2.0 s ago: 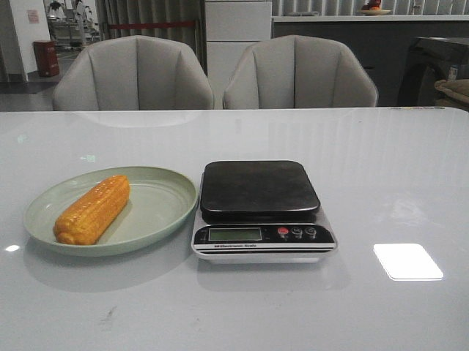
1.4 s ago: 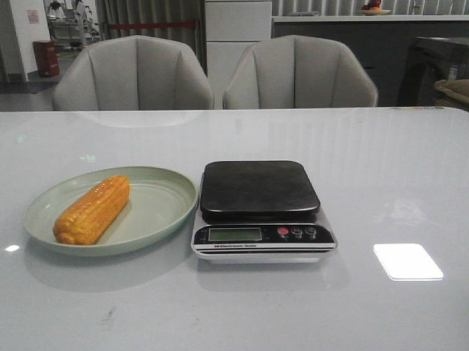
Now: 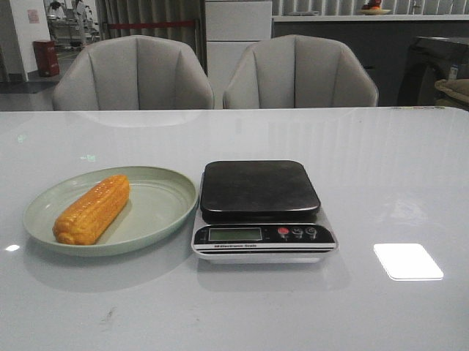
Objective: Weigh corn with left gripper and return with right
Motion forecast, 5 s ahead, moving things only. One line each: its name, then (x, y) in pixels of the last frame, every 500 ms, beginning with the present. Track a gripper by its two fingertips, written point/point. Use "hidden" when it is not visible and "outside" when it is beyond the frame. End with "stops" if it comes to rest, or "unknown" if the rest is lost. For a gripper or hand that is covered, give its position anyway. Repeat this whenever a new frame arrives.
orange corn cob: (93, 210) (93, 210) (93, 210) (93, 210) (93, 210) (92, 211) (126, 157) (226, 133) (266, 173) stops
robot's left gripper: outside outside outside outside/(16, 130) (58, 188)/(101, 194) (79, 225)/(114, 229) (123, 171)/(144, 172) (226, 146)/(249, 143) (264, 192)/(300, 187) (261, 157)/(307, 151) (190, 61)/(237, 56)

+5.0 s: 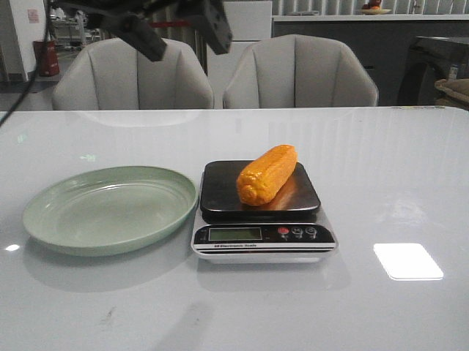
orange corn cob: (267, 175) (267, 175) (267, 175) (267, 175) (267, 175) (267, 175) (267, 175) (267, 175) (267, 175) (266, 175) (247, 172)
robot's left gripper: (181, 58)/(228, 52) (10, 5)/outside outside outside stops
robot's right gripper: outside outside outside outside outside outside outside (379, 69)/(445, 74) (259, 94)/(317, 105) (236, 152)/(290, 160) (236, 172)/(271, 177)

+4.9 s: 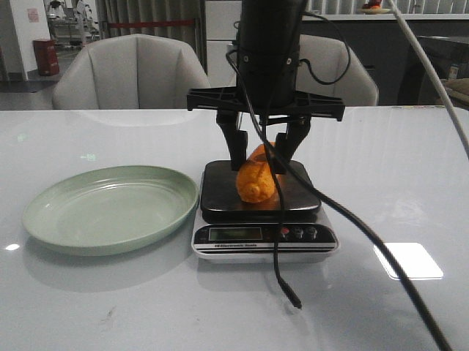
orange corn cob: (259, 173) (174, 175) (120, 204) stops
robot's right gripper: (240, 176)/(276, 180) (143, 174)/(180, 181) (95, 206)/(134, 216) (103, 150)/(153, 163) (159, 104)/(210, 106) (229, 59)/(286, 61) outside outside stops

